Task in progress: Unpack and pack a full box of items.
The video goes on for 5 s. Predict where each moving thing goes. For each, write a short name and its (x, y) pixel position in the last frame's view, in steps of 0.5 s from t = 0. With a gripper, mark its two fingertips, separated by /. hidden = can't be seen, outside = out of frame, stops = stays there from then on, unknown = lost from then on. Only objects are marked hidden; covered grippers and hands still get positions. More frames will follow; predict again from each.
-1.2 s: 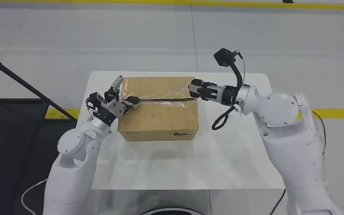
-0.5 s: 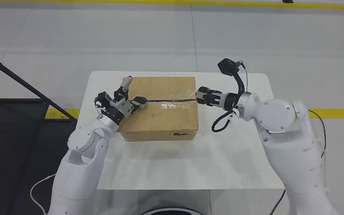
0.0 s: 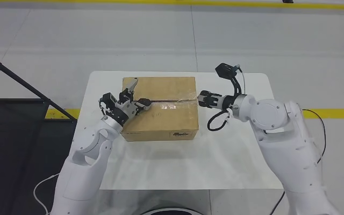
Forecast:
robot's left gripper: (148, 102)/(134, 78) (149, 103)/(135, 78) (146, 98)/(128, 74) (152, 102)/(136, 79) (153, 104)/(139, 81) (153, 105)/(139, 81) (145, 99)/(125, 76) (128, 101)/(102, 81) (127, 103)/(101, 82) (127, 102)/(102, 82) (117, 103)/(91, 84)
robot's right gripper: (197, 96)/(197, 96) (199, 99)/(199, 99) (200, 98)/(200, 98) (200, 99)/(201, 99) (200, 102)/(203, 102) (208, 93)/(212, 94) (184, 89)/(184, 89) (161, 99)/(161, 99) (170, 100)/(170, 100) (189, 97)/(189, 97) (197, 94)/(197, 94)

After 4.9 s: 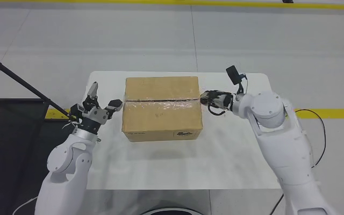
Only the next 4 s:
robot's left gripper: (120, 103)/(93, 82) (118, 110)/(93, 91) (125, 112)/(101, 93) (124, 114)/(99, 95) (123, 114)/(98, 95) (117, 111)/(90, 92) (119, 110)/(91, 91) (113, 109)/(83, 90) (90, 109)/(50, 98)
robot's right gripper: (200, 95)/(200, 95) (183, 99)/(183, 99) (166, 99)/(166, 99) (144, 100)/(144, 100) (134, 97)/(134, 97) (144, 100)/(144, 101) (172, 100)/(172, 100) (209, 102)/(209, 102) (236, 94)/(241, 106)

